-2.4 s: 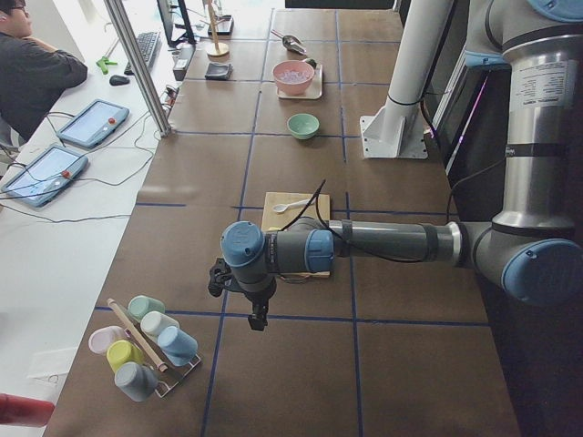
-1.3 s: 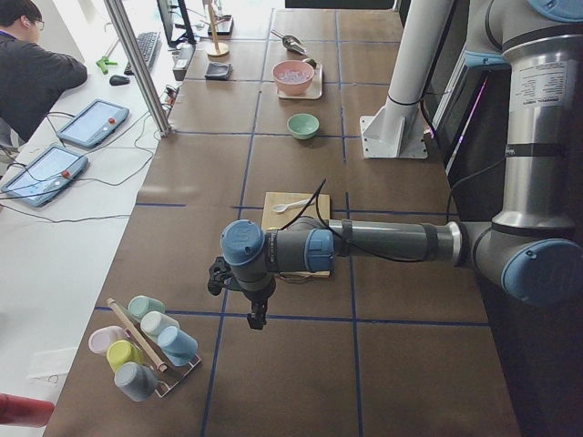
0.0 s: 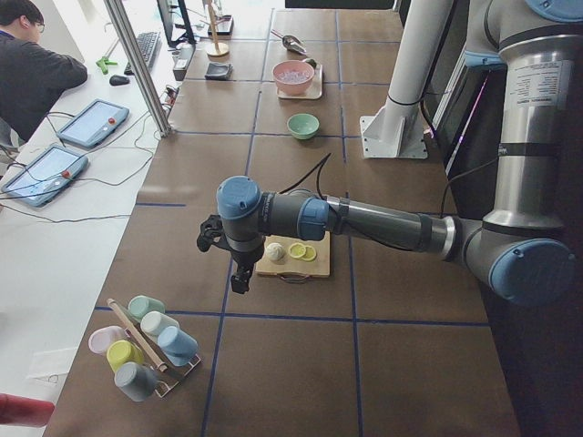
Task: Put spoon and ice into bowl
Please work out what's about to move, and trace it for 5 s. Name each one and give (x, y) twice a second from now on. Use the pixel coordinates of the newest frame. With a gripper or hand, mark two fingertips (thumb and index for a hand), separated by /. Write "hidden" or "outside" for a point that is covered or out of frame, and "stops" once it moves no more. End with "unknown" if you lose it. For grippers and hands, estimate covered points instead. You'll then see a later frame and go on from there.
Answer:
white plastic spoon: hidden hidden (292, 206) (292, 206) (292, 206) (292, 206) (292, 206) (293, 206) (293, 205) (294, 203) (297, 177)
robot's left gripper: (246, 290)/(259, 260) (250, 259)/(259, 232) (265, 226)/(266, 202) (279, 207)/(278, 187) (285, 208)/(283, 189) (292, 212)/(288, 194) (294, 213)/(291, 197) (295, 212)/(292, 198) (294, 212)/(292, 200) (295, 208)/(294, 205) (302, 189)/(302, 186)

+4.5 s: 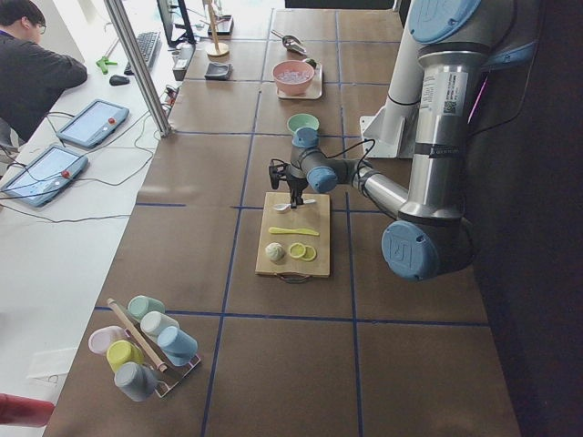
white plastic spoon: (293, 205) (297, 178) (301, 154) (306, 135) (311, 118) (310, 122) stops
robot's left gripper: (294, 208)/(294, 205) (302, 191)/(301, 188) (302, 149)/(302, 147) (314, 126)/(314, 123) (311, 121)/(311, 118) (309, 119)/(308, 116) (309, 120)/(307, 109) (297, 125)/(297, 109) (288, 137)/(291, 120) (278, 144)/(282, 126) (274, 147)/(278, 128)
robot's right gripper: outside outside (285, 4)/outside (278, 16)/(281, 12) (277, 28)/(280, 24) (276, 31)/(280, 26) (277, 34)/(280, 29) (279, 47)/(281, 40) (284, 63)/(286, 55) (288, 71)/(290, 62) (292, 75)/(294, 65)

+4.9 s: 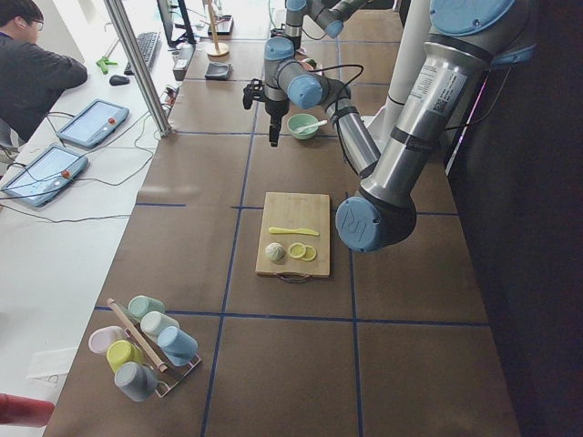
clear ice cube: hidden hidden hidden hidden hidden (301, 91) (305, 108) (305, 115) (303, 121) stops
robot's left gripper: (275, 147)/(279, 128) (274, 147)/(278, 128) (274, 147)/(277, 129) (273, 147)/(277, 129) (269, 175)/(277, 157) (266, 196)/(271, 176) (265, 220)/(268, 200) (258, 259)/(263, 236) (255, 294)/(262, 266) (254, 316)/(261, 284) (247, 323)/(252, 290)
robot's right gripper: (291, 74)/(293, 64) (294, 77)/(296, 68) (296, 76)/(297, 73) (297, 71)/(298, 68) (295, 70)/(296, 68) (303, 94)/(303, 91) (307, 109)/(307, 106) (306, 110)/(305, 104) (294, 97)/(295, 87) (276, 62)/(275, 51) (272, 33)/(269, 22)

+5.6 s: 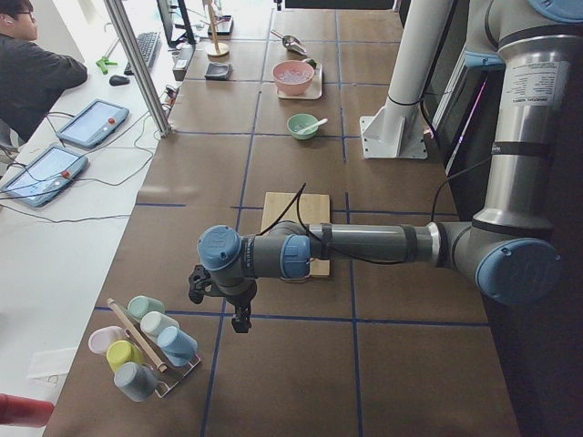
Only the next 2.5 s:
green plastic grabber tool: (106, 64) (106, 64) (106, 64) (106, 64) (104, 62) (87, 40)
person's hand: outside outside outside outside (100, 49)/(107, 53) (81, 43)/(89, 44)

